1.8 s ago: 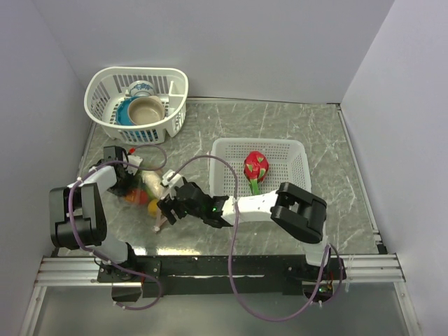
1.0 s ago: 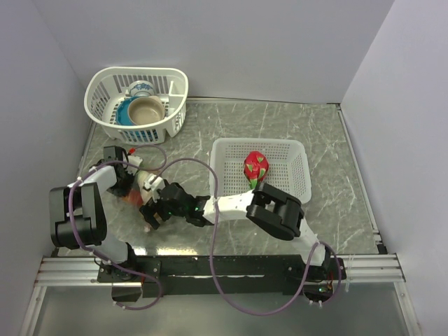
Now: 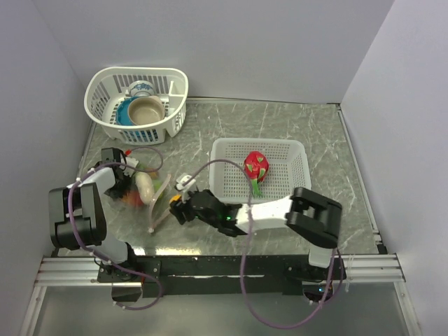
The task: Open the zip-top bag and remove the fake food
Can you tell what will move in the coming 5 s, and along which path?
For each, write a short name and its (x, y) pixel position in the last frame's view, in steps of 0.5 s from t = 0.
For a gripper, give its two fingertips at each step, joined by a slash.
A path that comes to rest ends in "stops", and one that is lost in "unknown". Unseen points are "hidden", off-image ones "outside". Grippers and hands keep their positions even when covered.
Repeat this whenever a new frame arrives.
clear zip-top bag: (145, 196) (145, 196) (148, 193) (151, 189) (152, 191) (147, 198) (142, 200) (139, 200) (139, 200) (139, 199) (140, 196)
white rectangular mesh basket: (260, 171) (260, 171) (258, 171) (254, 172) (250, 174) (251, 177) (258, 180) stops
red dragon fruit: (256, 169) (256, 169) (254, 170) (251, 171) (246, 172) (246, 175) (251, 178) stops
small orange: (176, 201) (243, 168) (243, 166) (234, 166) (226, 167) (226, 171) (230, 174) stops
white radish with green leaves: (144, 186) (144, 186) (157, 188) (173, 190) (183, 194) (181, 200) (178, 206) (177, 205) (176, 204) (178, 196) (186, 176)
round green fruit: (154, 188) (154, 188) (158, 191) (162, 193) (164, 198) (158, 202) (148, 203) (146, 203) stops
brown kiwi: (151, 175) (151, 175) (157, 177) (164, 179) (169, 182) (170, 185) hidden hidden hidden hidden (157, 186)
red-orange mango: (133, 198) (133, 198) (138, 195) (143, 190) (142, 193) (132, 200) (123, 200) (120, 200) (119, 199) (120, 198) (120, 195)
dark green cucumber: hidden hidden hidden hidden (137, 174) (135, 185) (129, 186) (125, 185) (125, 185) stops
green apple: hidden hidden hidden hidden (156, 180) (153, 186) (146, 187) (144, 187) (143, 187) (142, 185) (140, 183)
robot's left gripper: (114, 197)/(114, 197) (114, 197)/(114, 197) (124, 184)/(124, 184) (126, 177)/(126, 177) (124, 174)/(124, 174) (109, 199)/(109, 199) (104, 196)/(104, 196) (99, 197)/(99, 197) (101, 195)/(101, 195) stops
robot's right gripper: (171, 209)/(182, 197) (240, 166)/(256, 167) (242, 170)/(263, 173) (202, 200)/(221, 192) (180, 199)/(198, 190) (191, 206)/(210, 196) (204, 201)/(226, 191) (168, 214)/(188, 197) (170, 210)/(189, 194) (174, 213)/(184, 203) (205, 182)/(220, 177)

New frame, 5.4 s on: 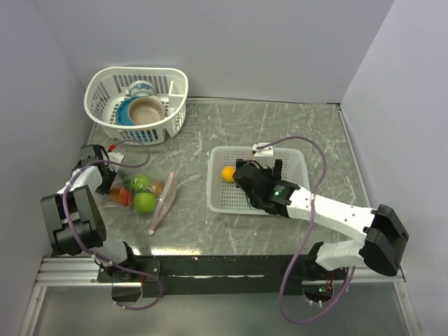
clear zip-top bag: (140, 196) (143, 184) (143, 191) (140, 194) (140, 194) (140, 194) (141, 194) (141, 194) (141, 194) (142, 193) (145, 190)
white rectangular mesh basket: (258, 180) (258, 180) (229, 196) (225, 201) (225, 201) (225, 201) (245, 197) (257, 173) (258, 163) stops
red dragon fruit: hidden (252, 177) (222, 194) (231, 195) (232, 195) (232, 196) (255, 194) (267, 172) (267, 162) stops
small orange: (230, 174) (230, 174) (201, 183) (198, 187) (198, 190) (198, 190) (234, 180) (247, 163) (248, 155) hidden (246, 152)
white radish with green leaves: hidden (285, 187) (246, 203) (253, 208) hidden (253, 209) (274, 213) (284, 189) (284, 180) stops
round green fruit: (145, 202) (152, 200) (162, 198) (157, 199) stops
brown kiwi: (157, 187) (164, 186) hidden (166, 183) stops
red-orange mango: (120, 195) (129, 183) (138, 195) (124, 199) (124, 199) (123, 197) (123, 197) (123, 196) (122, 196) (123, 195) (127, 189)
dark green cucumber: (125, 181) (132, 163) (134, 177) (130, 182) (130, 182) (130, 180) (130, 180) (130, 179) (130, 179) (130, 179) (136, 174)
green apple: (141, 183) (148, 180) (157, 183) (150, 183) (150, 183) (148, 181) (148, 181) (148, 180) (148, 180) (148, 180) (152, 179)
robot's left gripper: (102, 192)/(102, 192) (106, 168)/(106, 168) (110, 187)/(110, 187) (104, 194)/(104, 194) (103, 194)/(103, 194) (102, 190)/(102, 190) (102, 190)/(102, 190) (101, 188)/(101, 188) (101, 189)/(101, 189) (103, 188)/(103, 188) (106, 177)/(106, 177)
robot's right gripper: (245, 173)/(269, 173) (215, 190)/(239, 184) (169, 206)/(191, 192) (206, 211)/(228, 201) (217, 213)/(239, 199) (199, 245)/(209, 221) (213, 213)/(214, 211) (234, 194)/(235, 191) (236, 196)/(241, 173) (183, 180)/(200, 157) (182, 217)/(195, 198)

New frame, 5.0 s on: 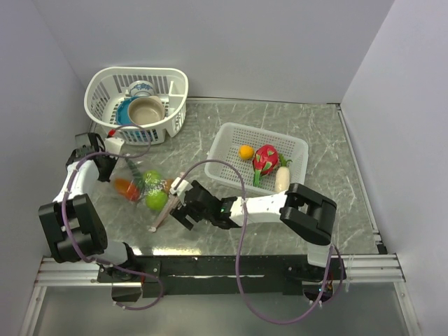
clear zip-top bag: (145, 190) (147, 190) (148, 191) (150, 191) (148, 192) (148, 193) (153, 193) (163, 188) (168, 194) (166, 197) (163, 197)
round green fruit: (156, 200) (152, 195) (152, 195) (154, 196) (154, 196) hidden (186, 194) (230, 174) (244, 174) stops
brown kiwi: (169, 186) (166, 186) (167, 184) hidden hidden hidden (172, 196) (181, 202) (191, 204) (191, 203) (186, 201)
red-orange mango: (127, 189) (132, 185) (132, 188) (136, 191) (138, 193) (139, 194) (136, 192) (155, 187) (165, 197) (163, 203) (161, 205)
dark green cucumber: (136, 174) (141, 174) (141, 179) (144, 180) hidden hidden (144, 178) (162, 181) (171, 192) (169, 194) (166, 194)
green apple: (152, 179) (156, 177) (154, 177) (155, 179) (157, 181) (163, 181) (160, 181) (175, 186) (181, 188) (177, 186) (173, 184)
robot's left gripper: (106, 177)/(106, 177) (117, 174)/(117, 174) (113, 186)/(113, 186) (119, 186)/(119, 186) (123, 188)/(123, 188) (124, 189)/(124, 189) (119, 186)/(119, 186) (136, 159)/(136, 159) (136, 174)/(136, 174) (130, 196)/(130, 196) (128, 190)/(128, 190)
robot's right gripper: (182, 217)/(196, 198) (166, 202)/(181, 187) (171, 203)/(186, 190) (156, 204)/(170, 189) (146, 209)/(161, 192) (147, 214)/(159, 198) (174, 204)/(188, 189) (227, 154)/(247, 151) (231, 157)/(254, 155) (194, 206)/(211, 191) (183, 216)/(198, 199)

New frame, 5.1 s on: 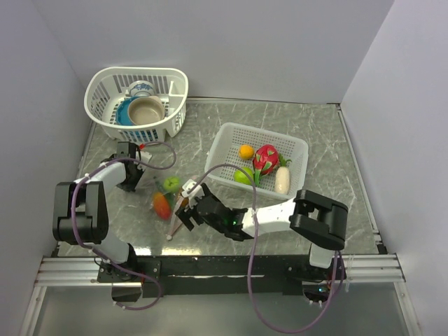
brown kiwi: (186, 201) hidden hidden hidden (239, 166) (225, 166) (226, 168) (229, 170) stops
robot's left gripper: (127, 190)/(127, 190) (129, 183)/(129, 183) (135, 180)/(135, 180) (134, 173)/(134, 173) (124, 172)/(124, 172) (124, 173)/(124, 173) (124, 173)/(124, 173) (123, 173)/(123, 173) (123, 174)/(123, 174) (123, 175)/(123, 175) (132, 177)/(132, 177)
robot's right gripper: (181, 214)/(196, 197) (173, 210)/(188, 193) (179, 209)/(190, 197) (185, 209)/(195, 200) (212, 194)/(224, 186) (224, 169)/(246, 162) (201, 209)/(201, 209) (173, 212)/(182, 202) (177, 216)/(186, 205) (181, 213)/(189, 202) (173, 208)/(181, 197)

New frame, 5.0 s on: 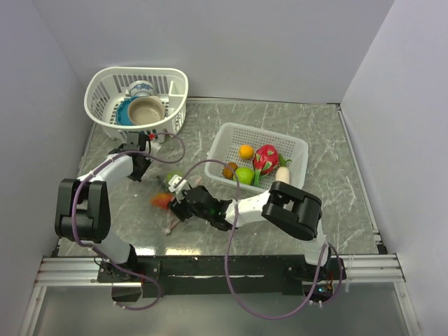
clear zip-top bag: (165, 192) (162, 195) (163, 194) (164, 194) (164, 194) (164, 194) (164, 194) (164, 193) (166, 190) (167, 187) (171, 180)
red-orange mango: (165, 201) (165, 204) (179, 198) (214, 183) (244, 147) (231, 152) stops
dark green cucumber: (168, 188) hidden (169, 191) (171, 192) (172, 192) (172, 192) (172, 192) (172, 192) (174, 190) (179, 190) (201, 195)
green apple: (174, 181) (176, 181) (176, 180) (174, 179) (174, 179) (174, 179) (174, 179) (174, 179) (174, 175) (176, 175) (186, 193)
robot's left gripper: (133, 177)/(133, 177) (136, 179)/(136, 179) (135, 178)/(135, 178) (130, 178)/(130, 178) (131, 177)/(131, 177) (132, 177)/(132, 177) (132, 177)/(132, 177) (132, 177)/(132, 177) (132, 177)/(132, 177) (132, 177)/(132, 177) (130, 162)/(130, 162)
robot's right gripper: (171, 209)/(180, 197) (160, 213)/(171, 195) (176, 216)/(185, 205) (210, 191)/(222, 183) (237, 150)/(260, 149) (201, 182)/(213, 174) (187, 213)/(195, 202) (175, 206)/(187, 191) (179, 196)/(190, 183) (181, 199)/(185, 193) (206, 206)/(211, 201)

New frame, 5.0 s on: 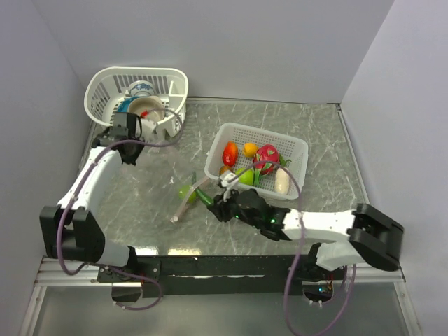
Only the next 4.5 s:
clear zip-top bag: (171, 180) (174, 181) (161, 198) (161, 198) (162, 197) (162, 197) (162, 197) (164, 198) (167, 200) (168, 200)
dark green cucumber: (203, 195) (225, 188) (241, 176) (228, 150) stops
green apple: (187, 194) (218, 224) (251, 242) (266, 244) (258, 227) hidden hidden hidden hidden (284, 164)
robot's left gripper: (130, 159)/(130, 159) (132, 173)/(132, 173) (120, 186)/(120, 186) (121, 186)/(121, 186) (123, 180)/(123, 180) (124, 180)/(124, 180) (124, 180)/(124, 180) (125, 181)/(125, 181) (130, 183)/(130, 183) (124, 157)/(147, 168)
robot's right gripper: (208, 206)/(213, 201) (228, 195)/(234, 191) (242, 189)/(249, 186) (236, 165)/(260, 164) (252, 215)/(277, 217) (244, 230)/(268, 230) (240, 221)/(257, 220) (239, 174)/(256, 176) (269, 149)/(291, 156) (264, 147)/(288, 153)

